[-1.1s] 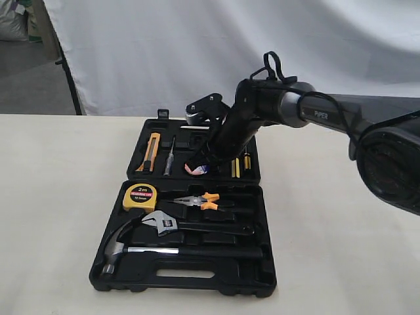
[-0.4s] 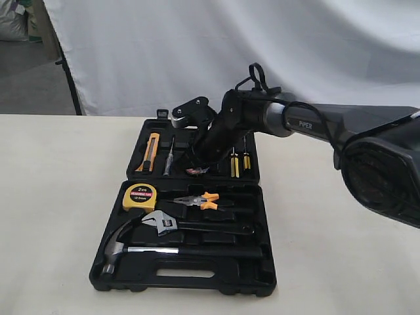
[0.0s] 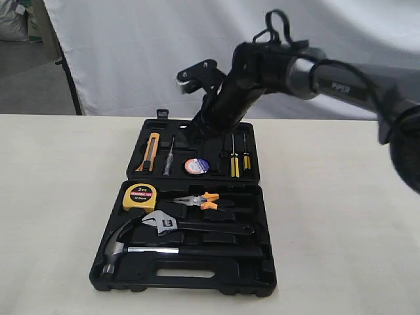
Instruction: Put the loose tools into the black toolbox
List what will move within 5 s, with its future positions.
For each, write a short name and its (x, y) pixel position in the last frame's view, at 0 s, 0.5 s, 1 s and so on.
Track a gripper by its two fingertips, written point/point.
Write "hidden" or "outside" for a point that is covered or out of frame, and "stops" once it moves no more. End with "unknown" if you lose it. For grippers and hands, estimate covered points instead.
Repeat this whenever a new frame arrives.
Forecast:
robot's right gripper: (205, 139)/(205, 139) (247, 188)/(247, 188) (295, 208)/(295, 208) (368, 238)/(369, 238) (403, 224)/(403, 224) (373, 282)/(373, 282) (399, 266)/(399, 266) outside outside outside outside

